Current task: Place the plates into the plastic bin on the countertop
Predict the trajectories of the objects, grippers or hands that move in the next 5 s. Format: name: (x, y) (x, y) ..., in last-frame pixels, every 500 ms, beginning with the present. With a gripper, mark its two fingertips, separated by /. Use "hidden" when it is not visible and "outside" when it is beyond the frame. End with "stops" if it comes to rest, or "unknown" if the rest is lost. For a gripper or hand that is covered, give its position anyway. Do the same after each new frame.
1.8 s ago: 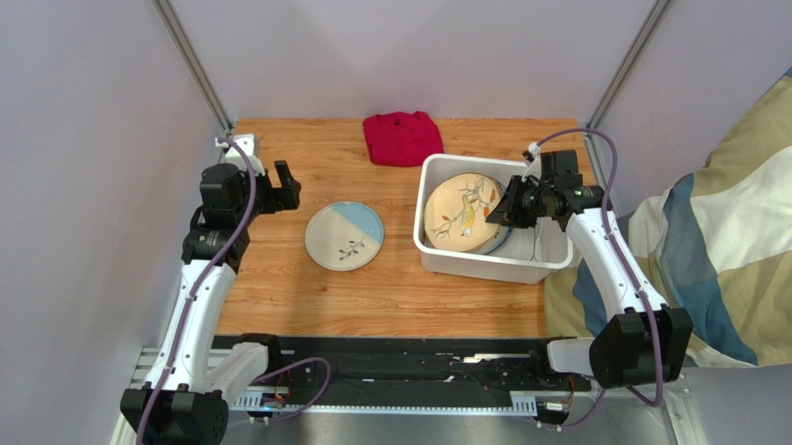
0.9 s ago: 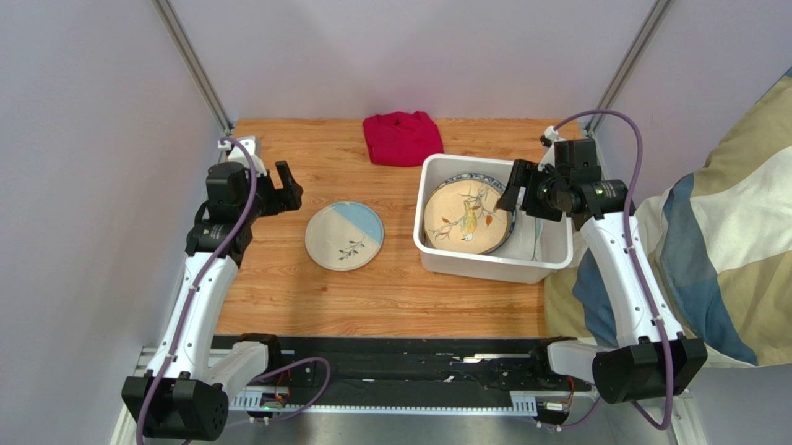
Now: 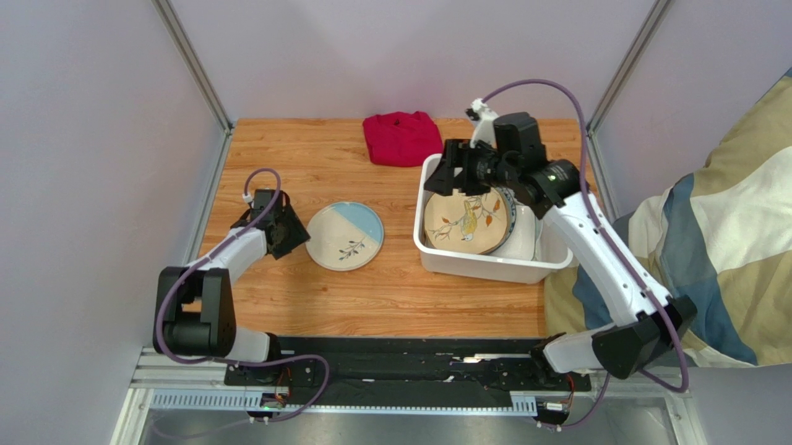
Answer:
left gripper: (290, 208)/(308, 237) (293, 211)/(310, 239) (297, 217)/(311, 241) (304, 223)/(315, 241) (309, 231)/(309, 242) (309, 231)/(308, 241) (311, 227)/(311, 235) (304, 208)/(316, 235) (308, 198)/(332, 232) (312, 223)/(347, 253) (316, 240)/(352, 266)
right gripper: (424, 187)/(452, 194) (378, 202)/(397, 201) (369, 214)/(384, 209) (374, 218)/(385, 213) (375, 220)/(381, 217) (377, 220)/(382, 218) (374, 219)/(379, 217) (372, 213)/(377, 211) (375, 209)/(379, 206) (381, 216)/(384, 213) (380, 219)/(384, 216)

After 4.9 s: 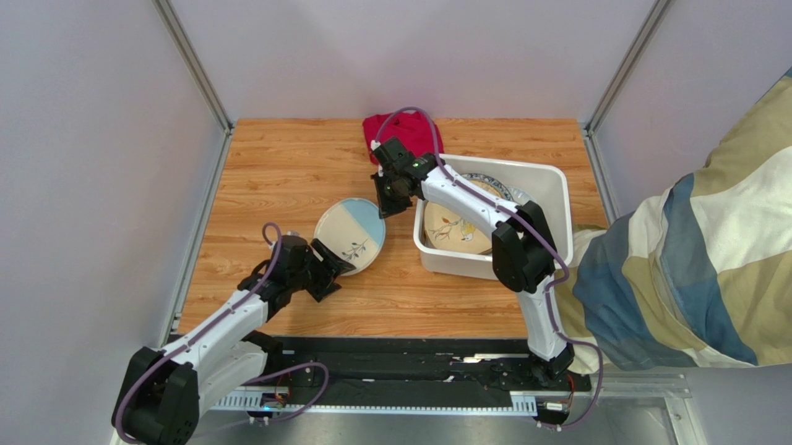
cream and blue plate: (349, 236) (350, 242) (348, 248) (348, 250) (351, 245) (349, 242) (342, 229) (349, 211) (390, 194) (423, 191) (454, 183)
left gripper: (316, 240)/(351, 266) (318, 240)/(355, 265) (320, 248)/(346, 265) (325, 255)/(337, 265) (333, 259)/(330, 264) (328, 257)/(325, 262) (318, 245)/(315, 250) (318, 227)/(316, 232) (354, 203)/(351, 207) (385, 192)/(383, 196) (360, 159)/(382, 176)
right gripper: (380, 218)/(384, 215) (384, 227)/(387, 225) (383, 239)/(387, 237) (378, 254)/(384, 252) (366, 273)/(375, 268) (364, 261)/(376, 256) (377, 211)/(398, 207) (411, 169)/(438, 171) (446, 173)/(475, 180) (456, 177)/(484, 186) (480, 173)/(498, 180)

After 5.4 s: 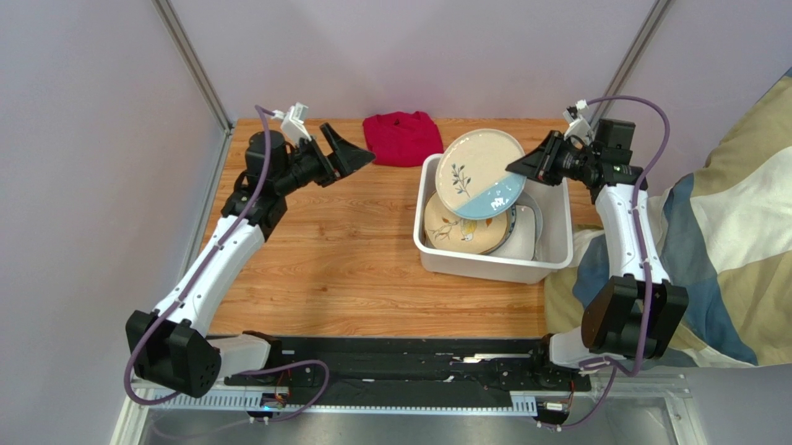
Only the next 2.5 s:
cream and blue plate: (481, 174) (477, 194) (473, 206) (470, 212) stops
left gripper: (325, 125)/(374, 156) (296, 131)/(342, 161) (292, 135)/(335, 165) (291, 139)/(332, 169) (279, 143)/(319, 171) (252, 155)/(297, 174)
right gripper: (506, 168)/(512, 173) (502, 185)/(508, 189) (494, 197)/(512, 203) (495, 202)/(521, 209) (510, 194)/(532, 207) (530, 189)/(540, 220)

